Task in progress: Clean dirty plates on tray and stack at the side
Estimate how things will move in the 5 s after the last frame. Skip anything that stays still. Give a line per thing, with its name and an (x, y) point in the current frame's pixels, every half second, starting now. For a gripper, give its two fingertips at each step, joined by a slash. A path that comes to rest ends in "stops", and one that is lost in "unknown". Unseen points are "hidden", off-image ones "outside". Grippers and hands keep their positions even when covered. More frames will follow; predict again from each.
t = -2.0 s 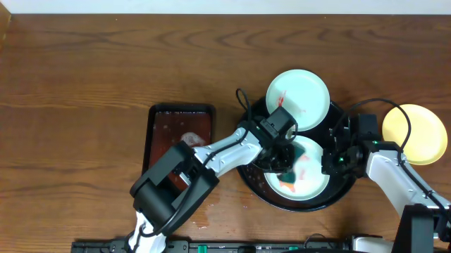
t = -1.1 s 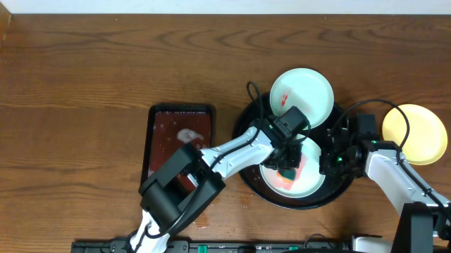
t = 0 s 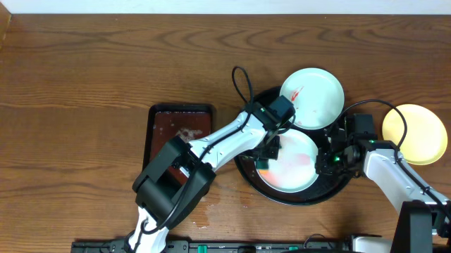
pale green plate: (288, 160) (288, 161) (290, 156) (295, 143) (291, 138) (289, 132) (291, 127) (293, 125) (298, 123) (300, 122) (296, 125)
green and yellow sponge: (265, 155) (240, 149) (197, 148) (173, 148) (176, 154) (178, 157) stops
robot's left gripper: (270, 154)/(271, 155) (249, 142)/(251, 143) (178, 115)/(181, 114) (171, 138)/(185, 134) (165, 138)/(192, 131) stops
robot's right gripper: (318, 167)/(318, 167) (318, 166)/(318, 166) (319, 163)/(319, 163) (330, 140)/(330, 140) (326, 123)/(326, 123) (312, 124)/(312, 124) (312, 117)/(312, 117) (312, 115)/(312, 115) (317, 114)/(317, 114) (317, 114)/(317, 114) (314, 116)/(314, 116)

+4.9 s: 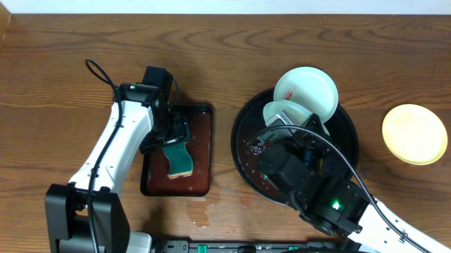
pale green plate: (296, 124) (295, 126) (299, 125) (363, 122) (408, 131) (415, 136) stops
pale green plate: (306, 98) (306, 98) (306, 98) (306, 98) (306, 98) (306, 98) (306, 98) (305, 98) (306, 106) (304, 125) (301, 145)
robot's right gripper: (315, 116)/(315, 116) (317, 117)/(317, 117) (318, 117)/(318, 117) (393, 121)/(393, 121) (443, 157)/(443, 157) (416, 112)/(425, 122) (328, 106)/(348, 107) (329, 106)/(338, 107) (336, 111)/(336, 111) (341, 144)/(341, 144) (326, 149)/(336, 152)

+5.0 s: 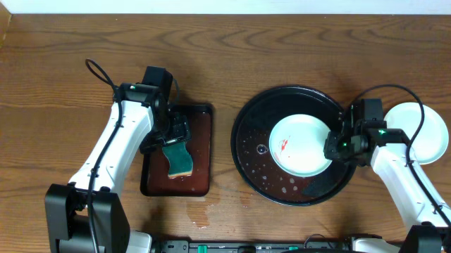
pale green plate: (301, 145) (301, 145) (300, 145) (296, 146) (293, 147) stops
green and yellow sponge: (178, 157) (178, 157) (178, 157) (178, 157) (179, 160) (179, 161) (179, 160) (179, 160) (178, 162) (179, 164) (190, 152)
robot's left gripper: (165, 138)/(192, 131) (165, 138)/(192, 131) (165, 137)/(193, 130) (166, 135)/(197, 126) (177, 154)/(190, 150) (188, 154)/(189, 154) (179, 138)/(198, 134) (181, 135)/(183, 135) (171, 137)/(190, 134) (184, 147)/(186, 147) (183, 135)/(185, 135)
robot's right gripper: (326, 149)/(336, 152) (327, 136)/(340, 136) (330, 144)/(330, 144) (325, 144)/(325, 144) (322, 145)/(322, 145) stops

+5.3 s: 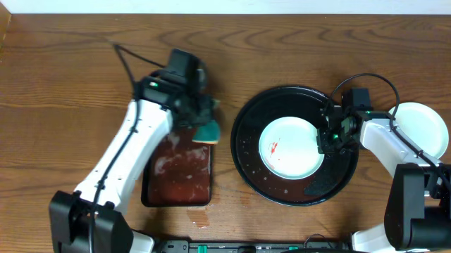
pale green plate: (292, 148) (290, 148) (290, 148) (283, 147) (282, 147) (283, 148) (281, 149) (280, 149) (279, 149) (282, 148) (295, 141)
green and yellow sponge: (204, 128) (264, 143) (284, 154) (267, 147) (273, 148) (291, 154) (274, 149) (252, 141) (228, 136) (194, 144) (185, 150)
round black tray: (295, 145) (295, 145) (295, 145) (292, 144) (291, 144) (292, 144) (290, 143) (287, 142) stops
robot's left gripper: (214, 108)/(216, 108) (276, 128)/(278, 128) (300, 149)/(301, 149) (266, 136)/(268, 136) (279, 131)/(281, 131) (303, 146)/(305, 146) (267, 136)/(268, 136) (253, 129)/(255, 129) (234, 116)/(236, 117) (191, 120)/(193, 119) (184, 132)/(196, 130)
robot's right gripper: (321, 146)/(321, 146) (320, 146)/(320, 146) (319, 147)/(319, 147) (314, 151)/(314, 151) (313, 151)/(313, 151) (313, 151)/(313, 151) (313, 152)/(313, 152) (306, 151)/(306, 151) (309, 151)/(309, 151) (312, 145)/(312, 145) (329, 135)/(329, 135)

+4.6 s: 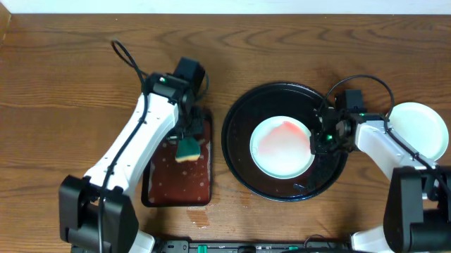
pale green plate: (283, 148) (295, 139) (298, 132) (294, 129) (295, 126) (290, 126) (293, 125) stops
robot's left gripper: (190, 128)/(192, 128) (181, 135)/(197, 133) (161, 124)/(192, 119) stops
robot's right gripper: (314, 148)/(314, 148) (332, 133)/(332, 133) (328, 123)/(328, 123) (317, 120)/(317, 120) (321, 118)/(321, 118) (311, 121)/(311, 121) (314, 120)/(314, 120) (314, 120)/(314, 120) (315, 120)/(315, 120) (310, 114)/(310, 114) (311, 119)/(311, 119)

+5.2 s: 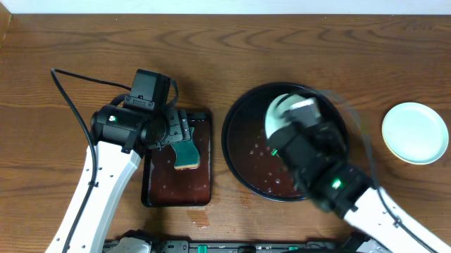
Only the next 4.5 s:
pale green plate: (296, 125) (374, 108) (411, 127) (418, 132) stops
robot's right gripper: (324, 118)/(324, 118) (414, 123)/(414, 123) (446, 154)/(446, 154) (427, 90)/(440, 104) (314, 116)/(334, 111) (290, 135)/(323, 115) (287, 135)/(321, 116) (295, 139)/(330, 116) (324, 155)/(365, 139) (324, 149)/(366, 138)

